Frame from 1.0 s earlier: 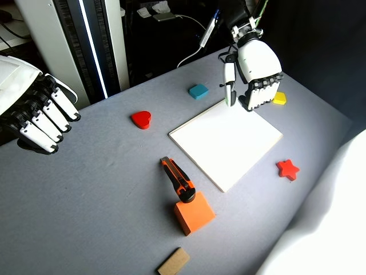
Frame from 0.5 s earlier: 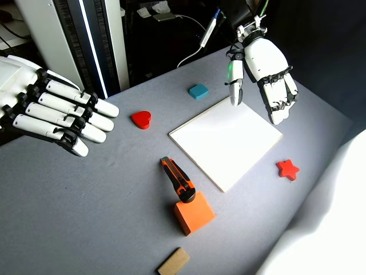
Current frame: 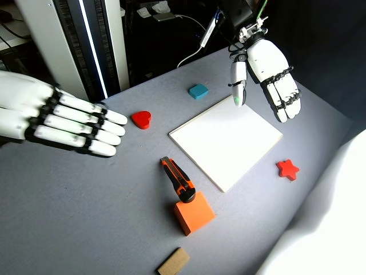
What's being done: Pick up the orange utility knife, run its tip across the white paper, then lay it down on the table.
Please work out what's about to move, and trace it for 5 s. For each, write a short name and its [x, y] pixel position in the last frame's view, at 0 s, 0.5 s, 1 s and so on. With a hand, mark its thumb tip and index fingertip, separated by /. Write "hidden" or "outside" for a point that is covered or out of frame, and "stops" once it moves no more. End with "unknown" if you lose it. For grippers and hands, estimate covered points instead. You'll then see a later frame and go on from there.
orange and black utility knife: [178, 180] [178, 180] [178, 180] [178, 180] [178, 180] [178, 180] [178, 180] [178, 180] hidden [188, 163] [204, 153]
orange cube: [194, 214] [194, 214] [194, 214] [194, 214] [194, 214] [194, 214] [194, 214] [188, 217] [177, 222] [175, 224] [175, 224]
left robot hand: [104, 107]/[126, 121] [137, 115]/[193, 153] [158, 130]/[198, 156] [170, 142]/[204, 160] [175, 152]/[211, 165] [176, 160]/[212, 172] [174, 165]/[209, 179] [175, 168]/[202, 178] [181, 164]/[197, 168] [195, 155]/[209, 159] [209, 153]/[223, 158]
right robot hand: [238, 106]/[283, 121] [225, 105]/[268, 123] [222, 105]/[264, 123] [221, 106]/[264, 123] [222, 107]/[265, 124] [222, 108]/[265, 125] [221, 109]/[264, 126] [220, 110]/[262, 126] [220, 109]/[262, 126] [225, 110]/[266, 125] [235, 111]/[275, 124]

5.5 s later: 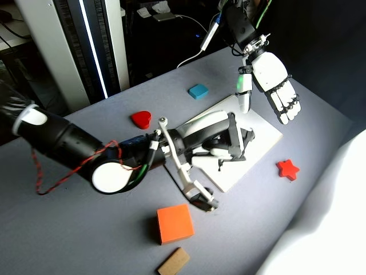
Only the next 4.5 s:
orange and black utility knife: [220, 144] [219, 142] [216, 142] [209, 144] [204, 147] hidden [145, 166] [146, 172] [154, 175] [161, 177]
left robot hand: [224, 152]/[238, 158] [223, 148]/[233, 154] [221, 147]/[228, 153] [214, 151]/[221, 156] [199, 154]/[207, 159] [173, 155]/[185, 160] [154, 157]/[164, 161] [151, 159]/[165, 171] [141, 150]/[167, 170] [131, 141]/[167, 167]
right robot hand: [245, 112]/[285, 124] [244, 112]/[284, 123] [243, 112]/[283, 123] [243, 112]/[283, 123] [233, 113]/[273, 126] [209, 115]/[249, 134] [202, 115]/[241, 135] stops

